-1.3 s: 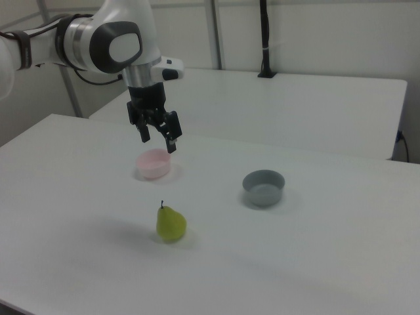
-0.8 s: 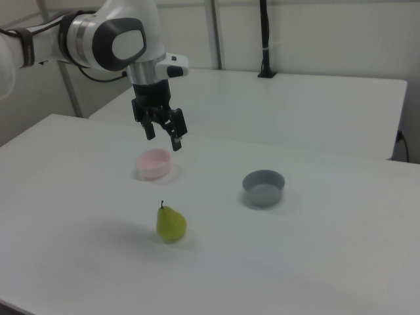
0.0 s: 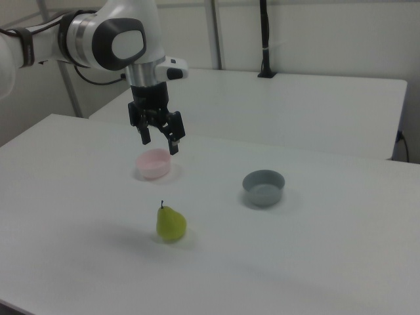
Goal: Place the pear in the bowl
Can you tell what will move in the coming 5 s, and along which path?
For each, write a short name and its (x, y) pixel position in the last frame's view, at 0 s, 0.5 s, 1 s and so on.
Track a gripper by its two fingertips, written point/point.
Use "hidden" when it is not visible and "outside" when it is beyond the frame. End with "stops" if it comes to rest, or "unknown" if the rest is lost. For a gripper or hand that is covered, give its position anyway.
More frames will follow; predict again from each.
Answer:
green pear: (171, 224) (171, 224) (171, 224) (171, 224) (171, 224) (171, 223) (167, 192) (161, 169) (155, 157) (150, 148) (158, 157)
gripper: (174, 153)/(149, 144) (171, 154)/(142, 147) (177, 192)/(147, 188) (184, 216)/(154, 216) (185, 221)/(157, 223) (183, 224)/(159, 225) (180, 200)/(155, 202) (168, 160)/(143, 161) (156, 138)/(136, 138) (157, 149)/(138, 148) (161, 156)/(142, 155)

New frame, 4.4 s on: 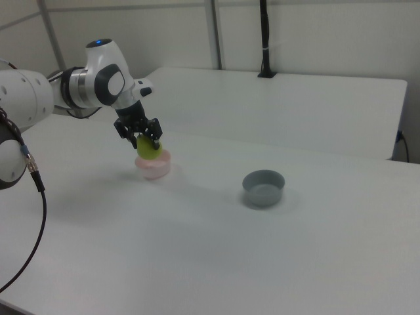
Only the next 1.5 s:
green pear: (149, 147) (156, 155) (155, 159) (152, 159)
gripper: (157, 148)/(138, 148) (161, 157)/(142, 156) (160, 132)/(137, 131) (179, 139)/(154, 133)

